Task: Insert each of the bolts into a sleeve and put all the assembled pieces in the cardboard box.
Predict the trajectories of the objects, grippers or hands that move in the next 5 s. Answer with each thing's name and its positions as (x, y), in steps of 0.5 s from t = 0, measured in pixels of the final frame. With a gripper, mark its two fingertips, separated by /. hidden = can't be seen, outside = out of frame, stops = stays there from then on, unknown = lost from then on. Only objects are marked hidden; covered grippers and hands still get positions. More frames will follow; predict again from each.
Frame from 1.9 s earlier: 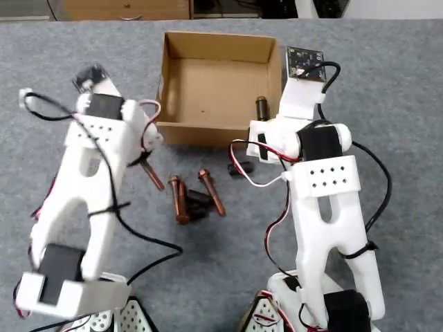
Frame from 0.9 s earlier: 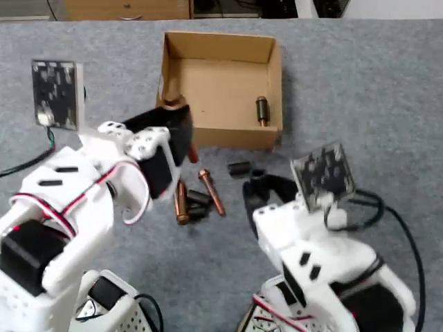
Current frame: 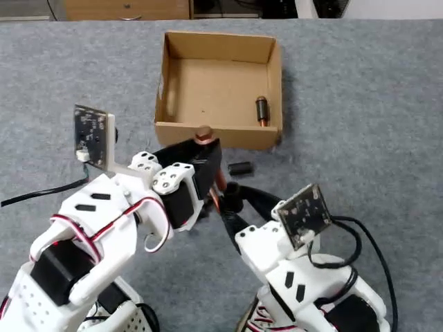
copper bolt: (213, 158) (214, 159) (217, 171) (219, 183) (222, 192) (228, 201) (230, 212) (251, 170) (271, 129) (273, 49) (270, 68)
black sleeve: (233, 196) (226, 199) (227, 203) (228, 207) (230, 211) (231, 212) hidden hidden (275, 120) (273, 47) hidden
left gripper: (197, 140)/(218, 140) (199, 140)/(220, 142) (201, 154)/(223, 157) (203, 167)/(225, 172) (206, 176)/(228, 182) (216, 181)/(246, 189) (224, 185)/(253, 194) (179, 180)/(198, 185) (135, 175)/(143, 177) (115, 193)/(122, 194) (101, 211)/(106, 211)
right gripper: (223, 201)/(241, 189) (217, 204)/(235, 191) (218, 209)/(235, 194) (218, 215)/(235, 197) (219, 219)/(236, 200) (221, 221)/(238, 201) (224, 220)/(241, 201) (242, 173)/(261, 159) (260, 127)/(282, 117) (262, 50)/(284, 45) (262, 66)/(278, 66)

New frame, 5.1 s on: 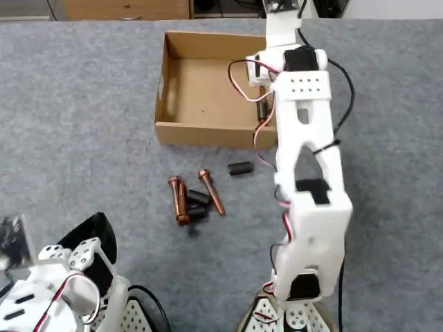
copper bolt: (269, 77) (258, 105) (243, 111) (221, 117) (211, 120) stops
black sleeve: hidden (258, 102) (242, 108) (220, 116) hidden hidden hidden (210, 120) stops
copper bolt with black sleeve: (262, 112) (262, 112) (262, 112) (257, 112) (253, 111) stops
right gripper: (262, 75)/(277, 75) (252, 101)/(266, 100) (250, 99)/(269, 98) (261, 86)/(281, 86) (268, 95)/(283, 99) (267, 122)/(275, 134) (262, 147)/(264, 165) (247, 159)/(249, 177) (240, 164)/(243, 182) (239, 163)/(242, 179) (242, 164)/(245, 177)

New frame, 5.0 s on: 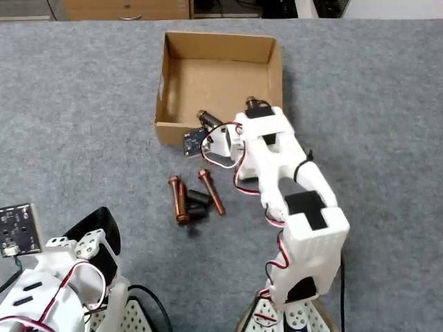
copper bolt: (176, 197) (176, 197) (176, 197) (176, 197) (176, 197) (176, 197) (176, 197) (176, 197) (176, 198) (173, 196) (168, 175)
left gripper: (102, 207)/(107, 208) (104, 206)/(109, 207) (111, 201)/(117, 203) (161, 192)/(170, 191) (174, 190)/(188, 190) (168, 192)/(186, 192) (164, 190)/(184, 188) (163, 188)/(183, 187) (170, 192)/(187, 192) (168, 189)/(178, 188) (162, 170)/(173, 169)
right gripper: (242, 164)/(245, 177) (263, 138)/(262, 151) (327, 143)/(337, 134) (331, 145)/(345, 140) (328, 158)/(344, 155) (325, 167)/(341, 163) (325, 167)/(341, 163) (325, 166)/(341, 163) (325, 165)/(341, 163) (323, 164)/(339, 161) (311, 158)/(327, 155)

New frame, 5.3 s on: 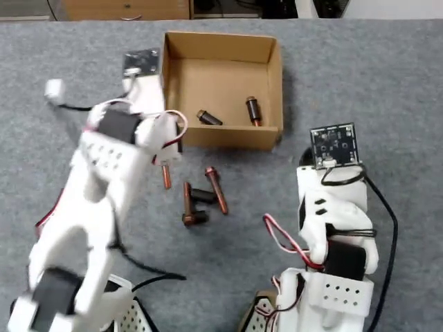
black sleeve: (313, 154) (258, 159) (218, 193) (205, 197) (191, 201) (178, 205) (183, 207) (186, 211) (179, 219) (180, 219) (183, 223)
copper bolt: (165, 163) (144, 168) (146, 167) (148, 169) (151, 171) (153, 173) (161, 174) (162, 185) (163, 185) (163, 188) (166, 199)
left gripper: (159, 158)/(170, 157) (135, 156)/(150, 156) (133, 156)/(150, 155) (136, 158)/(152, 157) (138, 161)/(154, 160) (141, 163)/(156, 162) (147, 164)/(163, 163) (150, 174)/(165, 174) (151, 174)/(165, 174) (150, 177)/(165, 176) (155, 190)/(170, 189)
right gripper: (305, 155)/(320, 151) (249, 161)/(267, 156) (210, 196)/(226, 188) (196, 201)/(212, 192) (183, 206)/(198, 196) (170, 211)/(185, 201) (175, 212)/(190, 201) (177, 215)/(192, 205) (172, 224)/(186, 212) (171, 223)/(187, 211) (174, 228)/(190, 214)

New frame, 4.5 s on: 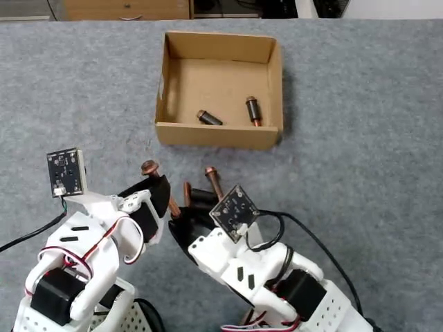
black sleeve: (180, 219) (183, 223) (186, 228) (188, 229) (191, 230) (205, 212) (222, 190) (240, 151) (258, 88) (263, 63) (250, 94)
copper bolt: (163, 188) (166, 199) (170, 205) (175, 211) (180, 217) (198, 204) (220, 187) (240, 152) (258, 90) (263, 66) (250, 98)
left gripper: (150, 177)/(165, 176) (155, 190)/(170, 189) (158, 198)/(173, 196) (162, 203)/(181, 206) (165, 208)/(188, 216) (163, 200)/(198, 209) (159, 189)/(209, 198) (151, 185)/(199, 193) (136, 194)/(158, 197) (127, 200)/(133, 201) (127, 201)/(132, 202)
right gripper: (171, 223)/(187, 211) (174, 228)/(190, 214) (176, 233)/(192, 217) (179, 234)/(195, 217) (182, 236)/(197, 217) (196, 216)/(212, 199) (213, 191)/(231, 178) (231, 151)/(249, 142) (250, 89)/(266, 84) (256, 64)/(271, 62) (243, 94)/(257, 92)

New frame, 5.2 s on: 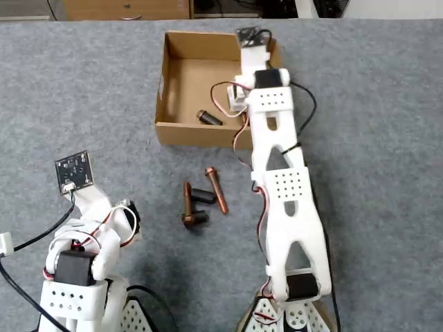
black sleeve: (244, 104) hidden (253, 109) hidden (253, 109) (253, 109) (253, 109) (253, 109) (253, 109) hidden (253, 109)
copper bolt: (244, 108) hidden (254, 111) hidden (254, 111) (254, 111) (254, 111) (254, 111) (254, 111) hidden (254, 111)
copper bolt: (188, 204) (188, 204) (188, 204) (188, 204) (188, 204) (188, 204) (188, 204) (188, 205) (182, 206) (174, 207) (172, 207)
black sleeve: (203, 196) (203, 196) (203, 196) (203, 196) (203, 196) hidden (201, 197) (199, 198) (201, 173) hidden hidden
left gripper: (127, 201)/(132, 202) (127, 201)/(132, 202) (122, 203)/(127, 203) (113, 206)/(118, 206) (111, 206)/(116, 206) (111, 206)/(116, 206) (111, 206)/(116, 206) (111, 206)/(116, 206) (109, 202)/(115, 202) (131, 189)/(137, 190) (178, 173)/(188, 172)
right gripper: (237, 105)/(251, 103) (234, 104)/(256, 101) (243, 78)/(267, 75) (214, 119)/(231, 122) (199, 165)/(209, 177) (195, 184)/(202, 201) (197, 189)/(199, 204) (199, 191)/(198, 204) (201, 166)/(201, 179) (250, 134)/(259, 136) (325, 133)/(340, 135)

